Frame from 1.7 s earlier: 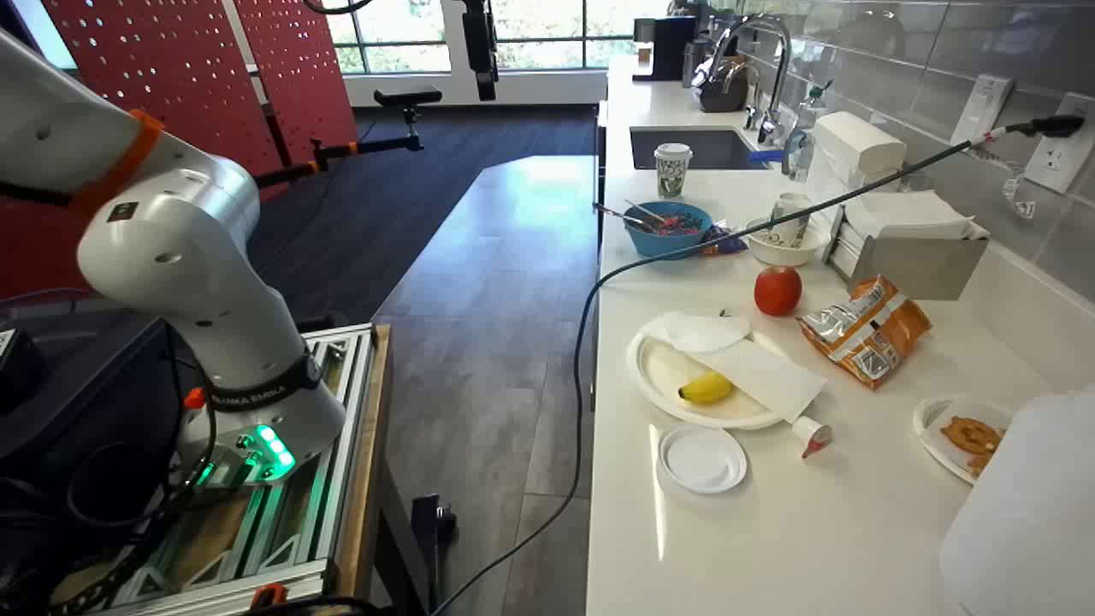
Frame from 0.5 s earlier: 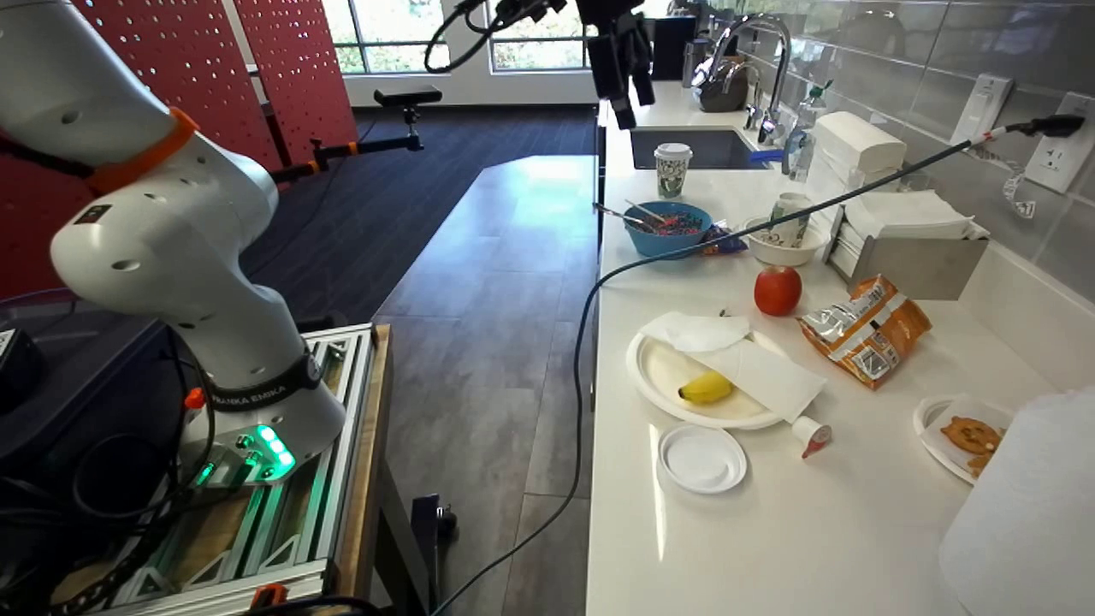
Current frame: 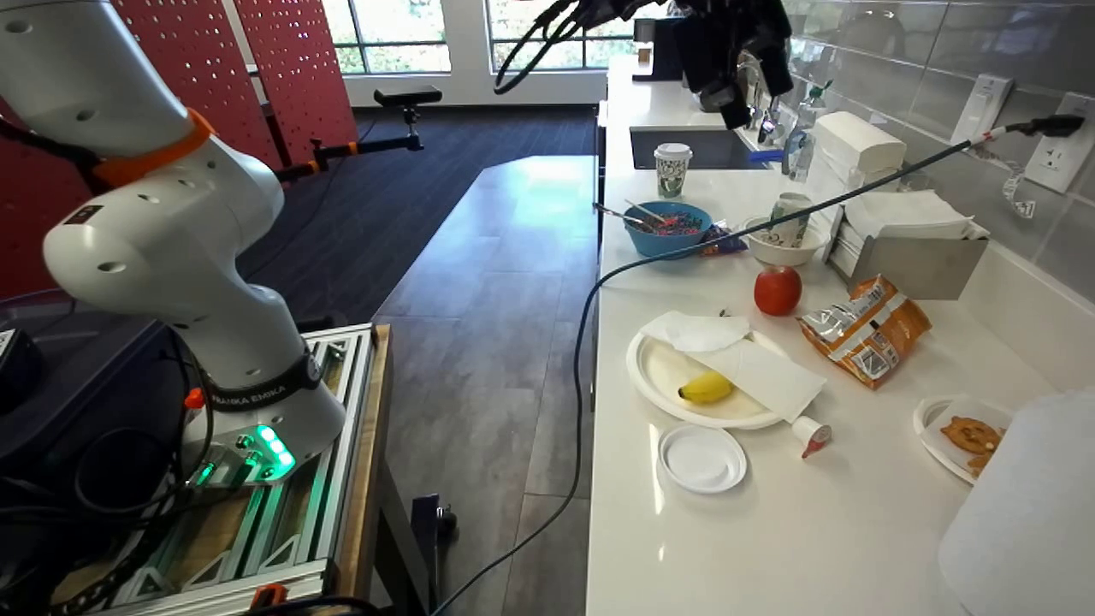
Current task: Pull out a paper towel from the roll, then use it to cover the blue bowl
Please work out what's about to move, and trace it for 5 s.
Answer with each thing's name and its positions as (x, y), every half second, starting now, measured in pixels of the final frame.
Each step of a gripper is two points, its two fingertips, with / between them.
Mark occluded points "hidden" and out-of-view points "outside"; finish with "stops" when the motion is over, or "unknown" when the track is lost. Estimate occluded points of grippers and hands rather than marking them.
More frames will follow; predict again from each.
gripper: (745, 125)/(784, 95) (775, 133)/(827, 100) (807, 129)/(868, 93) (892, 155)/(976, 113) (956, 164)/(1066, 120) (1016, 206)/outside outside outside outside outside outside

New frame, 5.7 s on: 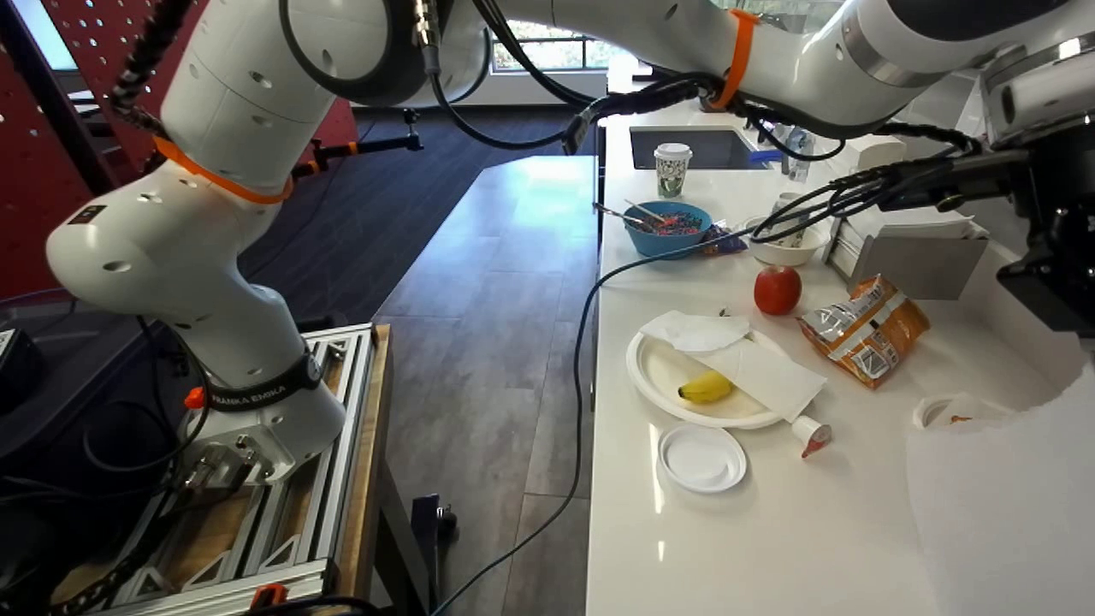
white paper towel sheet: (1011, 510) (976, 484) (965, 484) (966, 495) (966, 506) (964, 516) (950, 520) (924, 530) (896, 538) (879, 501) (871, 436)
gripper: outside (991, 355)/(992, 355) (982, 363)/(983, 363) (1021, 400)/(1022, 400) (1026, 417)/(1028, 418) (1009, 435)/(1010, 436) (981, 464)/(982, 465) (938, 489)/(939, 489) (893, 505)/(894, 505) (902, 437)/(903, 437) (898, 316)/(899, 316)

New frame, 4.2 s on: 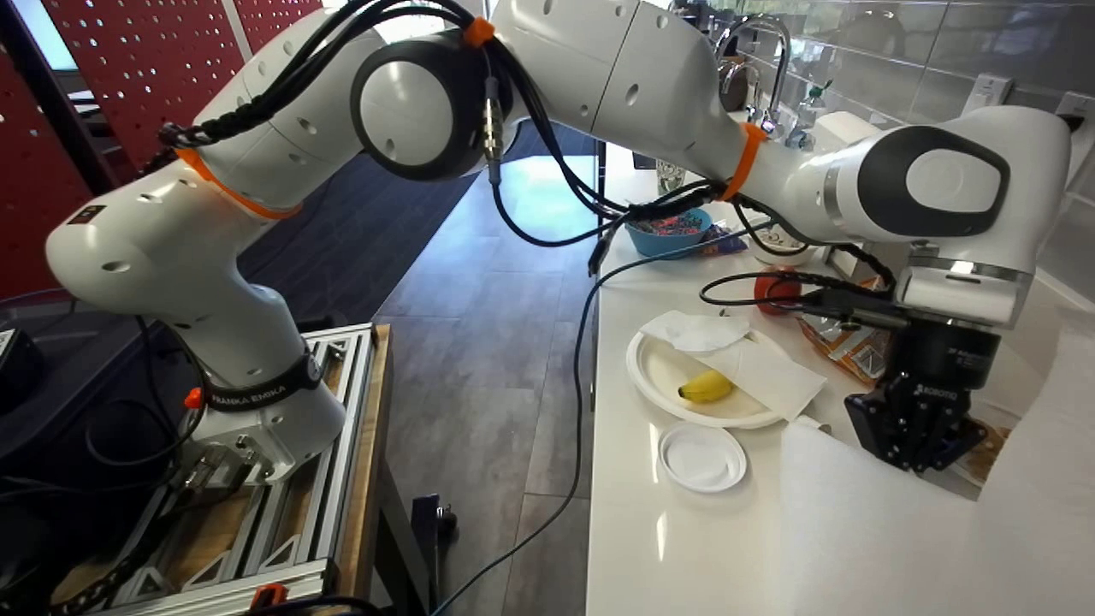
white paper towel sheet: (885, 541) (876, 475) (867, 410) (858, 349) (848, 293) (834, 205) (772, 155) (710, 166) (669, 181) (667, 198) (669, 211)
gripper: (887, 503)/(888, 503) (909, 375)/(910, 375) (888, 296)/(888, 296) (879, 267)/(879, 266) (889, 206)/(890, 206) (862, 107)/(862, 107) (769, 86)/(769, 86) (699, 102)/(699, 101) (667, 125)/(667, 125) (675, 150)/(675, 150) (685, 168)/(685, 168)

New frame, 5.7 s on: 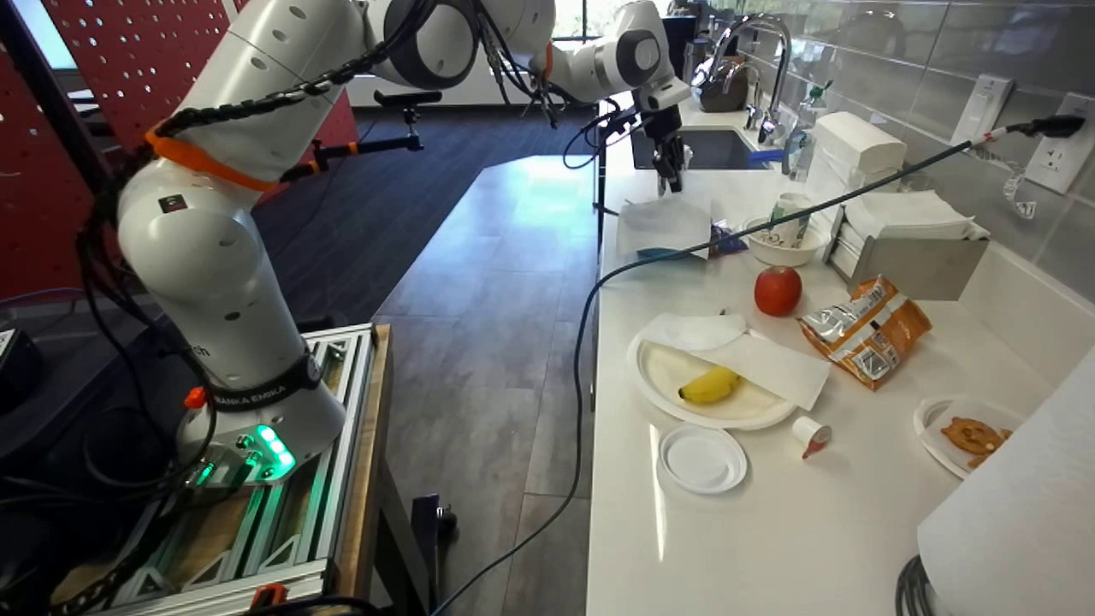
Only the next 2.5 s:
gripper: (678, 190)/(680, 187) (668, 168)/(678, 158) (696, 110)/(711, 100) (714, 48)/(722, 63) (724, 34)/(713, 50) (745, 63)/(724, 70)

